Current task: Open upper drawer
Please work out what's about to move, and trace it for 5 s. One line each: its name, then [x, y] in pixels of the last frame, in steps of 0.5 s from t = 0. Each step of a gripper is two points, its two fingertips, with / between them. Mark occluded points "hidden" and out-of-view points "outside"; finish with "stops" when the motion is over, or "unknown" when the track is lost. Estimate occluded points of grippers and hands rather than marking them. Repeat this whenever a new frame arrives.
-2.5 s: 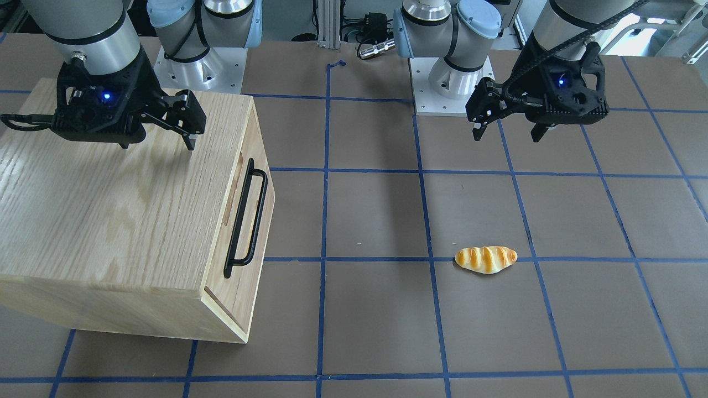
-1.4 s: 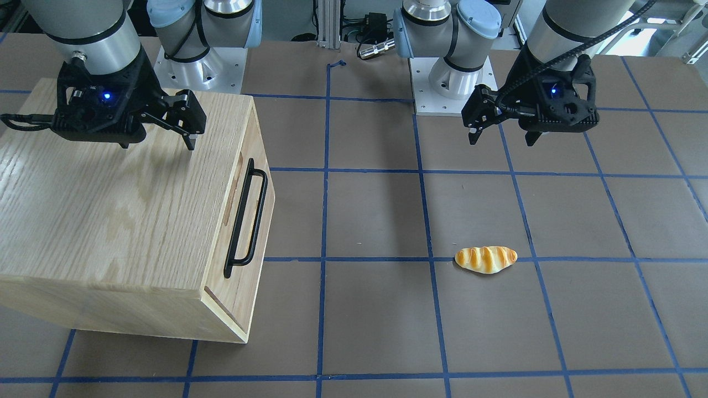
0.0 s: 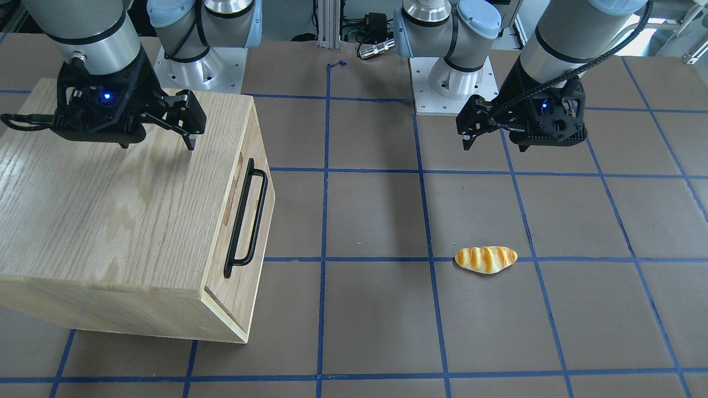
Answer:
robot's left gripper: [518, 148]/[467, 147] [506, 154]/[455, 153] [454, 165]/[403, 163] [393, 178]/[343, 174] [344, 200]/[293, 198] [318, 203]/[267, 201] [302, 205]/[251, 203] [300, 208]/[249, 205] [300, 209]/[250, 207] stops

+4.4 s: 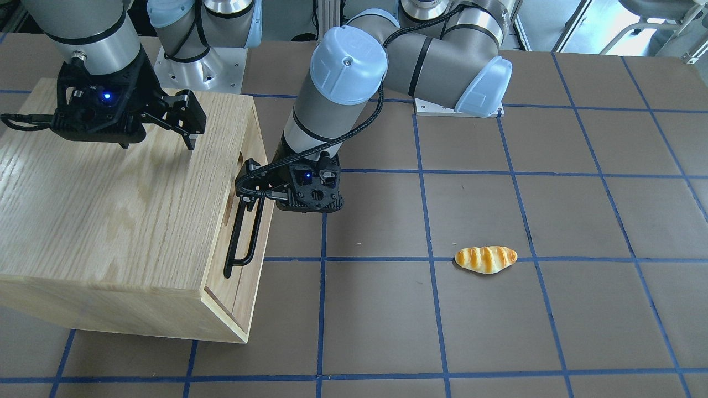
wooden upper drawer with black handle: [234, 212] [234, 212] [235, 212] [236, 212] [239, 212] [243, 212] [248, 213] [255, 213] [260, 214] [264, 214] [268, 214]
robot's left gripper: [301, 209]/[251, 207] [301, 213]/[251, 211] [301, 216]/[252, 215] [304, 218]/[255, 217] [311, 220]/[262, 219] [319, 222]/[269, 223] [330, 224]/[281, 226] [343, 221]/[294, 223] [353, 221]/[304, 222] [362, 224]/[313, 225] [372, 228]/[322, 228]

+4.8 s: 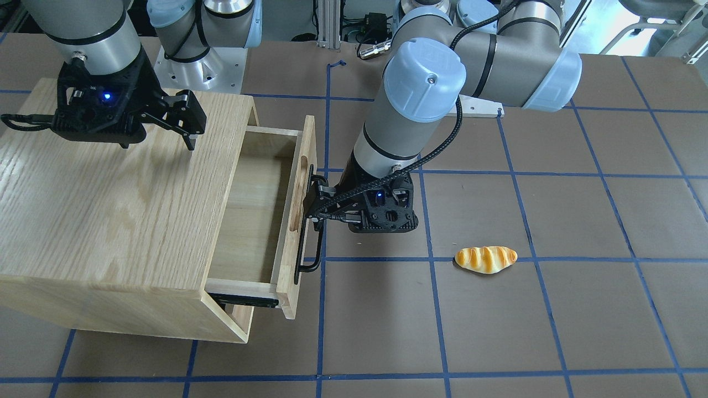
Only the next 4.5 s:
robot's left gripper: [368, 226]/[319, 227] [378, 231]/[328, 230] [385, 234]/[335, 232] [391, 234]/[342, 231] [399, 235]/[350, 232] [402, 234]/[353, 231] [410, 215]/[359, 212] [459, 198]/[403, 197] [534, 184]/[479, 189] [540, 171]/[485, 175]

